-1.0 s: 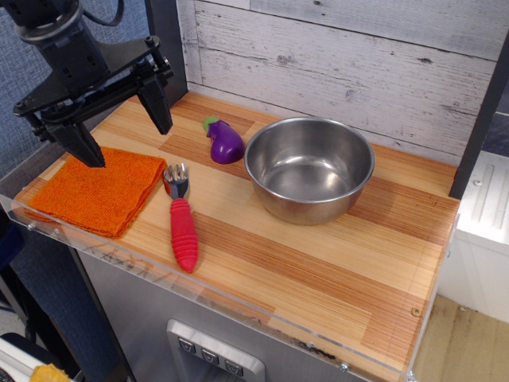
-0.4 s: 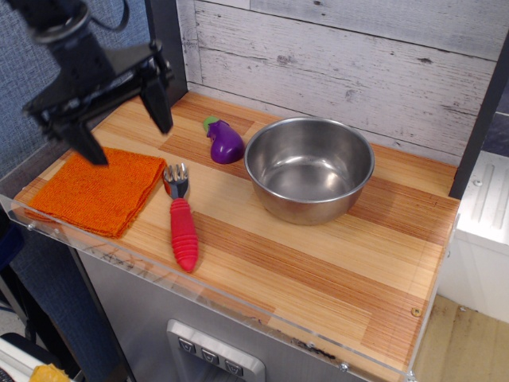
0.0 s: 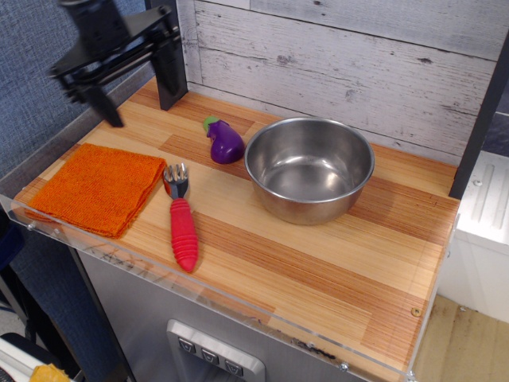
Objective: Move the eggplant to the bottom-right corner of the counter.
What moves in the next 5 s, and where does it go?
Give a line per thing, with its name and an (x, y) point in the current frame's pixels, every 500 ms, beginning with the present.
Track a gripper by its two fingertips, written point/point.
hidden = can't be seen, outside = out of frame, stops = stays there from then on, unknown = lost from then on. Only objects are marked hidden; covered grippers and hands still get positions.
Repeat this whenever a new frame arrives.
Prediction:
purple toy eggplant: (225, 142) (225, 142) (225, 142) (225, 142) (226, 141) (228, 140) (228, 107) (228, 67) (243, 32) (270, 91) (283, 206)
black robot gripper: (119, 127)/(174, 94) (176, 122)/(228, 94) (212, 114)/(260, 92) (211, 125)/(258, 106) (211, 145)/(257, 129) (213, 154)/(253, 139) (212, 122)/(253, 108) (210, 82)/(254, 67) (224, 52)/(273, 33) (242, 110)/(305, 99) (255, 220)/(317, 224)

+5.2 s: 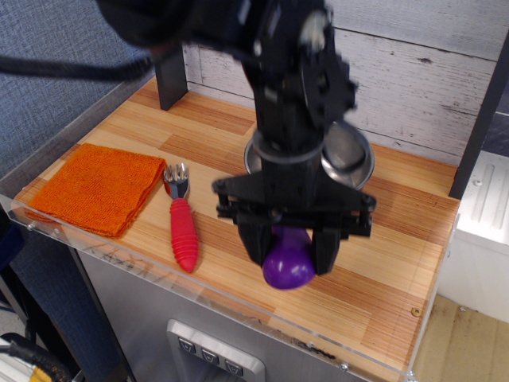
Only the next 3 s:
purple toy eggplant: (289, 251) (315, 288) (332, 301) (331, 298) (327, 298) stops
black robot gripper: (261, 264)/(322, 274) (288, 296)/(347, 310) (306, 309)/(363, 324) (303, 300)/(367, 314) (294, 291)/(369, 303) (294, 206)/(374, 205) (293, 155)/(378, 146)

